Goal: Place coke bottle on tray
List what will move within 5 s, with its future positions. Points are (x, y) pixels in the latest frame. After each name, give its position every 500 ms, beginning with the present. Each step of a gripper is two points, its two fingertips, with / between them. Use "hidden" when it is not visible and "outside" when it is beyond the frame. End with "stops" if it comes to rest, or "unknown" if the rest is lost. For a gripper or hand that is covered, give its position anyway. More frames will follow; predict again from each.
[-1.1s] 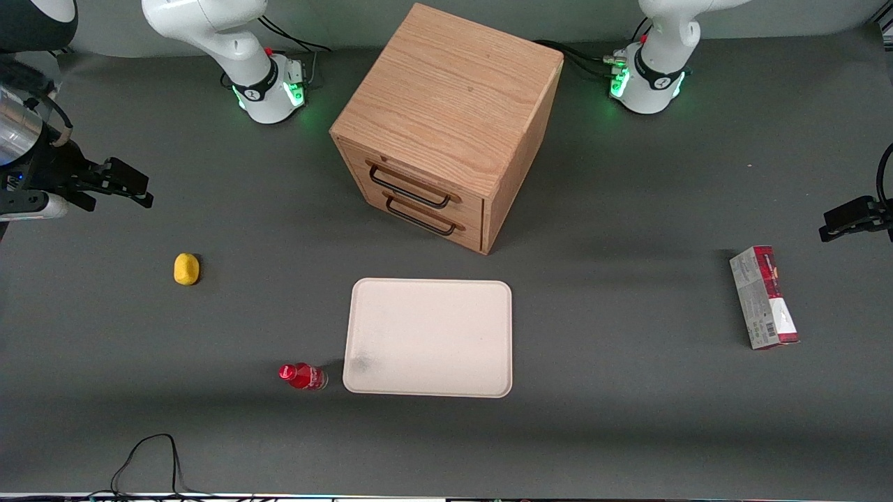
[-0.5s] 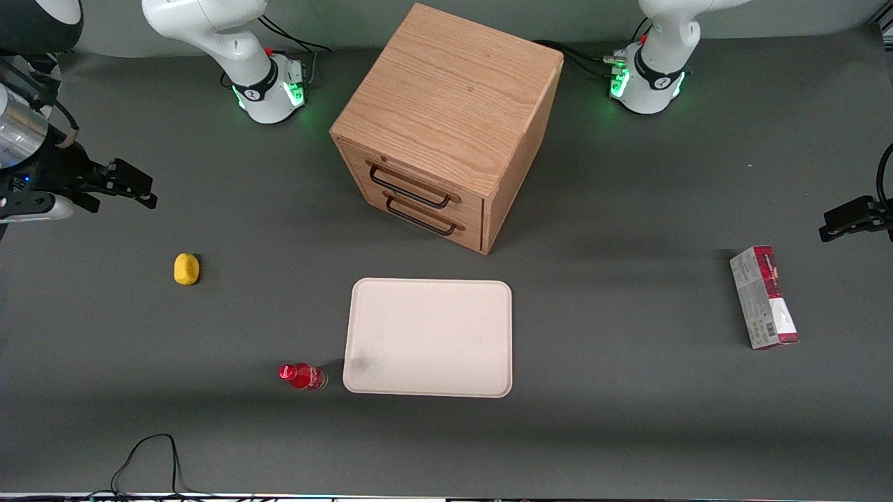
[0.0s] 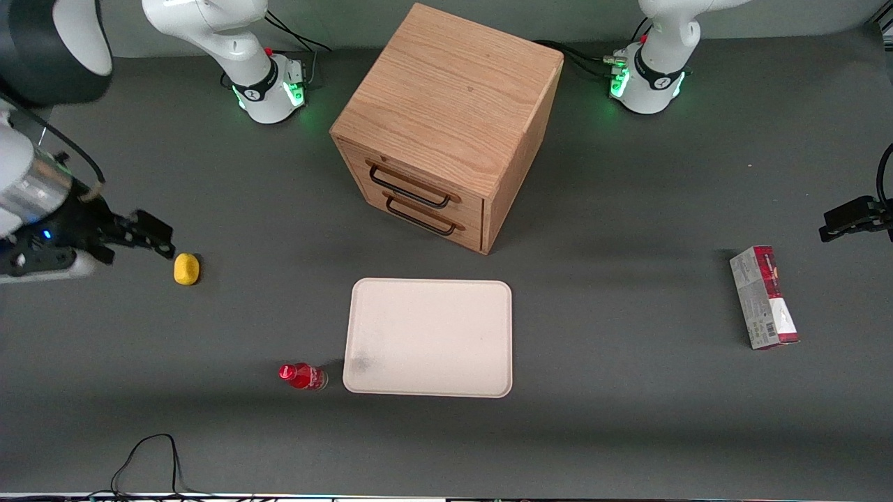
red coke bottle: (304, 376) (304, 376) (304, 376) (304, 376) (303, 378) (296, 384) (288, 382) (292, 353) (352, 349) (363, 358) (366, 360)
gripper: (114, 255)/(169, 251) (208, 355)/(257, 349) (276, 392)/(320, 384) (271, 388)/(315, 380) (277, 380)/(312, 374) (286, 375)/(304, 372) (264, 379)/(283, 377) (270, 338)/(291, 337) (339, 344)/(358, 343) (348, 352)/(365, 351) (328, 358)/(366, 356)

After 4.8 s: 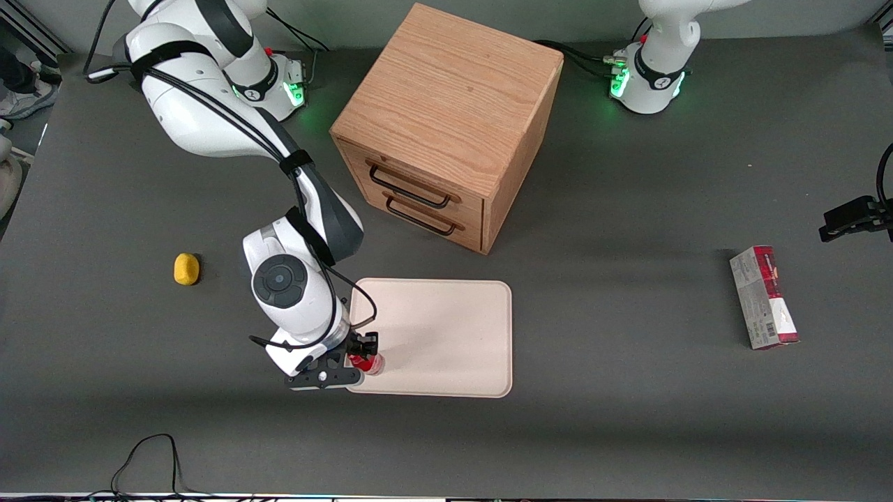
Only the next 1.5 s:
gripper: (341, 358)/(365, 356) (296, 342)/(343, 340) (151, 283)/(206, 278) (95, 194)/(148, 190)

